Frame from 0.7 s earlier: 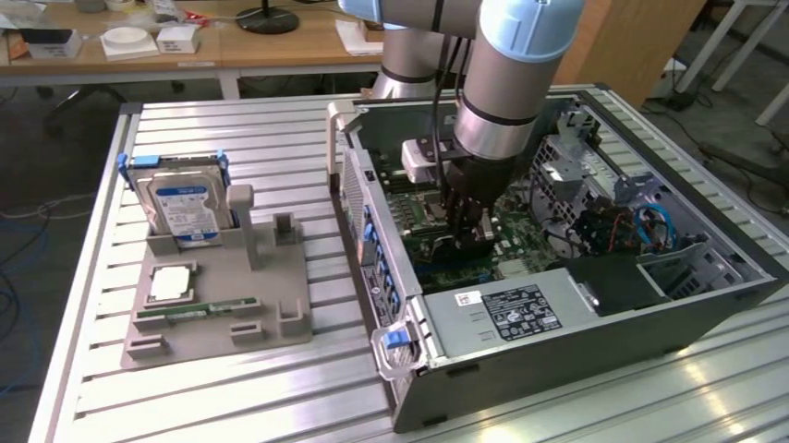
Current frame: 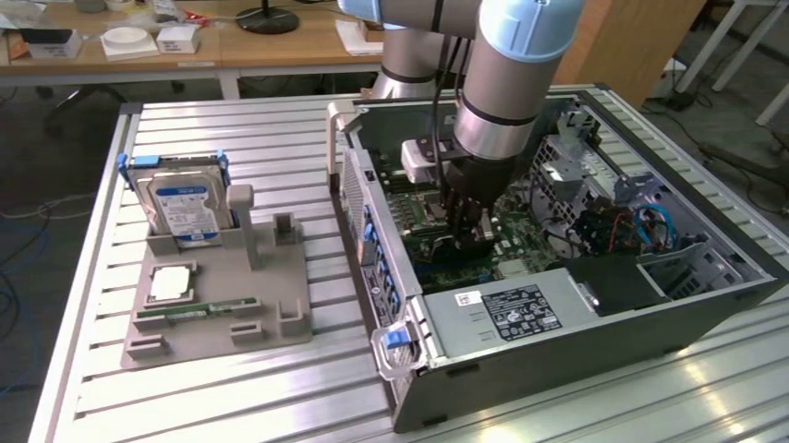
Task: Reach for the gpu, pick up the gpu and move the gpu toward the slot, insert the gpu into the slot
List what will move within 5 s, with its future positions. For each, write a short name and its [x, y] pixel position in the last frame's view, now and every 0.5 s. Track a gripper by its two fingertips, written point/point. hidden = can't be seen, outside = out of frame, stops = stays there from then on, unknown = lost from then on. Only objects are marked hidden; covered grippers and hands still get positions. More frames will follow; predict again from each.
gripper: [449, 244]/[453, 253] [448, 246]/[452, 255] [447, 247]/[451, 256] [447, 247]/[451, 256] [447, 247]/[451, 256] [447, 245]/[452, 258] [446, 241]/[453, 258] [447, 237]/[455, 254] [449, 233]/[456, 250] stops

